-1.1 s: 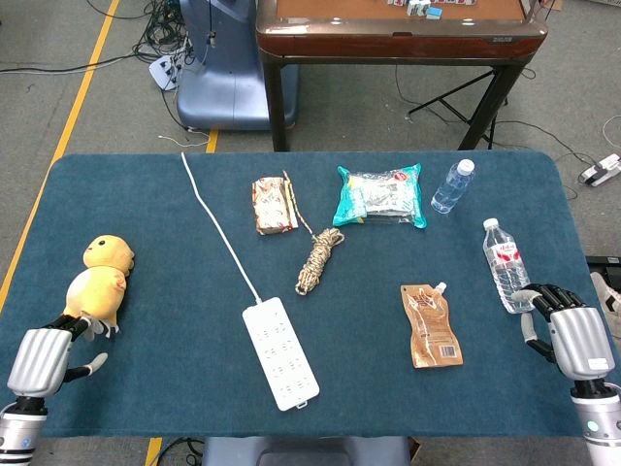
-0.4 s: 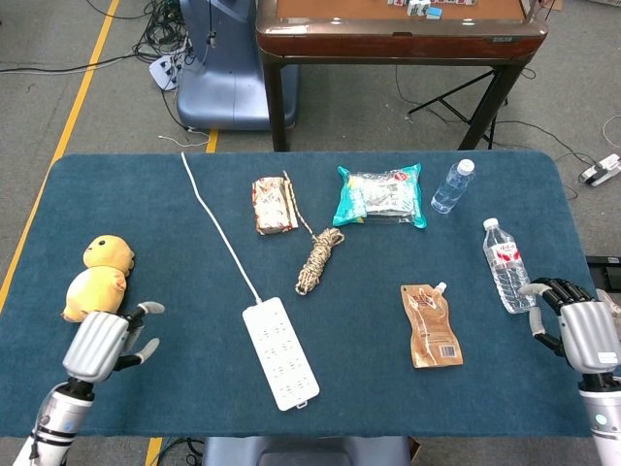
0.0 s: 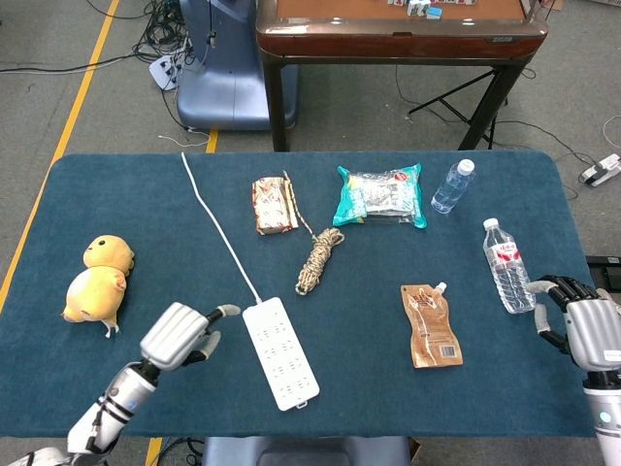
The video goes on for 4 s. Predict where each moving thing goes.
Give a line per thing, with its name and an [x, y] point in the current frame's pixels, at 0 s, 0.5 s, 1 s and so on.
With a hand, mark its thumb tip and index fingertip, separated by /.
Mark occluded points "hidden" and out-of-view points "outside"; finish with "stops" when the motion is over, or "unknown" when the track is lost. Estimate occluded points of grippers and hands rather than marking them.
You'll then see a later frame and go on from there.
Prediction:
left hand: [218, 333]/[239, 312] [265, 336]/[288, 316] [265, 333]/[286, 313] [258, 334]/[278, 316] [250, 335]/[268, 316] [249, 336]/[268, 317] [249, 337]/[267, 319] [244, 336]/[262, 315] [178, 324]/[193, 298]
right hand: [540, 306]/[524, 288] [540, 308]/[526, 290] [536, 310]/[521, 291] [530, 310]/[515, 292] [526, 309]/[512, 291] stops

